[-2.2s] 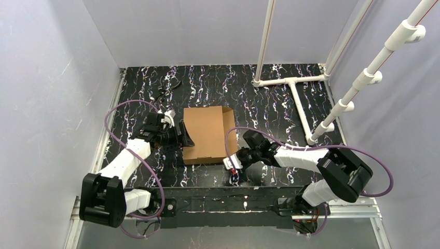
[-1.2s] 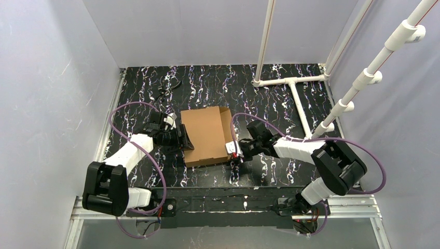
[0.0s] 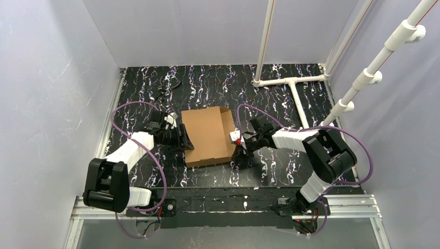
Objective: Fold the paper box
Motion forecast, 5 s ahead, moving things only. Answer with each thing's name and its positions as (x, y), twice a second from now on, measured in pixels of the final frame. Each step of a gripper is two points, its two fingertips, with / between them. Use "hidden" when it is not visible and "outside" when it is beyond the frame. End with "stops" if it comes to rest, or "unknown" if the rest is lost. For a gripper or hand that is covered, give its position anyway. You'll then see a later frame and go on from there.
robot's left gripper: (183, 151)/(192, 148) (184, 151)/(193, 148) (184, 151)/(193, 148) (185, 151)/(194, 148) (186, 151)/(194, 148) (186, 151)/(195, 148) (186, 151)/(194, 148) (180, 144)/(190, 141) (181, 138)/(192, 133) (190, 142)/(197, 138) (182, 138)/(191, 133)
robot's right gripper: (232, 160)/(232, 159) (232, 160)/(232, 159) (232, 160)/(232, 160) (233, 161)/(233, 161) (232, 161)/(232, 161) (229, 161)/(229, 160) (233, 163)/(231, 155) (247, 139)/(247, 139) (240, 127)/(240, 127) (225, 126)/(225, 126) (242, 130)/(242, 130)

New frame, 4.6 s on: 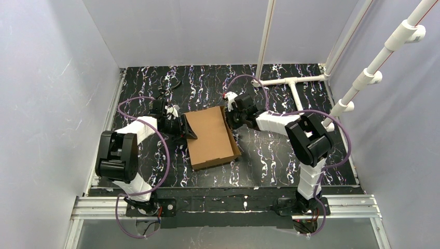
brown cardboard box: (211, 138) (210, 138) (210, 138) (210, 137) (212, 136) (213, 135) (212, 135) (211, 136) (209, 136) (213, 134) (218, 131)
robot's left gripper: (190, 142)/(197, 138) (182, 138)/(191, 133) (192, 158)/(199, 154) (196, 156)/(202, 152) (183, 138)/(193, 131) (185, 127)/(192, 122) (184, 127)/(193, 121) (179, 150)/(188, 142) (193, 158)/(201, 153) (203, 155)/(209, 150) (206, 152)/(212, 147)
robot's right gripper: (225, 126)/(225, 126) (242, 129)/(242, 129) (237, 155)/(237, 155) (239, 151)/(239, 151) (237, 114)/(237, 114) (225, 105)/(225, 105) (226, 107)/(226, 107) (251, 139)/(251, 139) (237, 149)/(237, 149) (241, 146)/(241, 146) (247, 143)/(247, 143)

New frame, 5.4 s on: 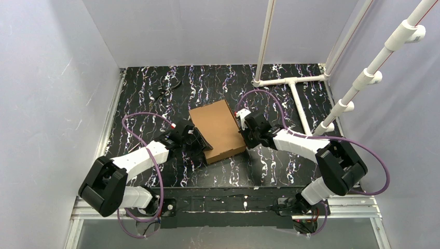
brown cardboard box: (218, 131) (218, 131) (218, 131) (217, 129) (214, 125) (211, 120) (204, 118) (204, 118) (204, 120) (208, 121) (211, 121)
robot's left gripper: (206, 153)/(212, 148) (184, 143)/(196, 137) (190, 142)/(198, 135) (200, 136)/(207, 130) (204, 130)/(211, 124) (205, 113)/(213, 108) (236, 108)/(242, 104) (182, 96)/(194, 92) (175, 110)/(185, 107) (187, 122)/(193, 118) (197, 135)/(204, 129)
robot's right gripper: (245, 143)/(245, 143) (250, 120)/(252, 118) (241, 126)/(241, 126) (238, 127)/(238, 127) (242, 123)/(242, 123) (242, 125)/(242, 125) (224, 137)/(224, 137) (235, 131)/(235, 131) (233, 129)/(233, 129) (229, 125)/(229, 125) (231, 115)/(231, 115)

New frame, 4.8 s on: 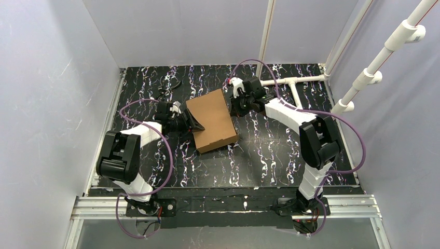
brown cardboard box: (212, 121) (208, 120) (209, 110) (213, 112) (215, 115) (202, 114) (194, 114) (194, 114) (200, 115) (207, 119) (208, 121)
robot's left gripper: (197, 135)/(204, 129) (197, 138)/(205, 129) (202, 129)/(205, 121) (201, 130)/(203, 122) (201, 117)/(203, 112) (219, 104)/(220, 101) (170, 99)/(174, 93) (163, 116)/(165, 115) (182, 117)/(183, 115) (188, 114)/(190, 112) (174, 125)/(177, 122)
robot's right gripper: (230, 114)/(230, 114) (223, 109)/(223, 109) (221, 97)/(221, 97) (226, 101)/(226, 101) (236, 113)/(236, 113) (220, 135)/(220, 135) (227, 122)/(227, 122) (224, 119)/(224, 119) (223, 123)/(223, 123) (233, 124)/(233, 124) (226, 119)/(234, 116)

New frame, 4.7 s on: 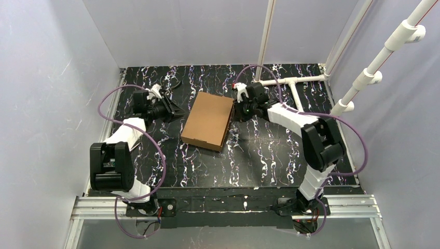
brown cardboard box: (208, 121) (208, 121) (208, 122) (213, 122) (216, 122) (218, 122) (219, 119) (220, 118) (222, 113) (223, 107) (217, 113)
robot's left gripper: (184, 114)/(186, 113) (174, 127)/(177, 124) (183, 129)/(186, 126) (178, 131)/(184, 121) (187, 134)/(192, 122) (199, 138)/(205, 128) (202, 132)/(208, 123) (209, 132)/(215, 123) (221, 110)/(225, 103) (230, 99)/(232, 92) (227, 106)/(229, 98)
robot's right gripper: (234, 119)/(235, 119) (224, 123)/(236, 120) (222, 123)/(231, 125) (230, 121)/(235, 124) (234, 121)/(237, 123) (235, 120)/(238, 122) (236, 116)/(238, 117) (236, 115)/(239, 116) (233, 117)/(236, 119) (227, 127)/(230, 130) (239, 127)/(245, 127)

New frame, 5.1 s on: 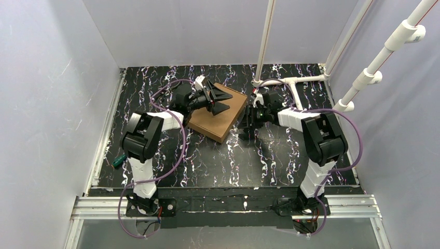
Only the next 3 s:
robot's left gripper: (229, 106)/(231, 98) (183, 103)/(196, 100) (156, 113)/(172, 109) (156, 120)/(172, 119) (159, 119)/(174, 117) (160, 121)/(175, 121) (159, 122)/(175, 122)
robot's right gripper: (238, 127)/(244, 127) (243, 140)/(249, 132) (263, 106)/(276, 88) (278, 109)/(294, 92) (279, 105)/(296, 92) (281, 103)/(299, 90) (283, 101)/(301, 90)

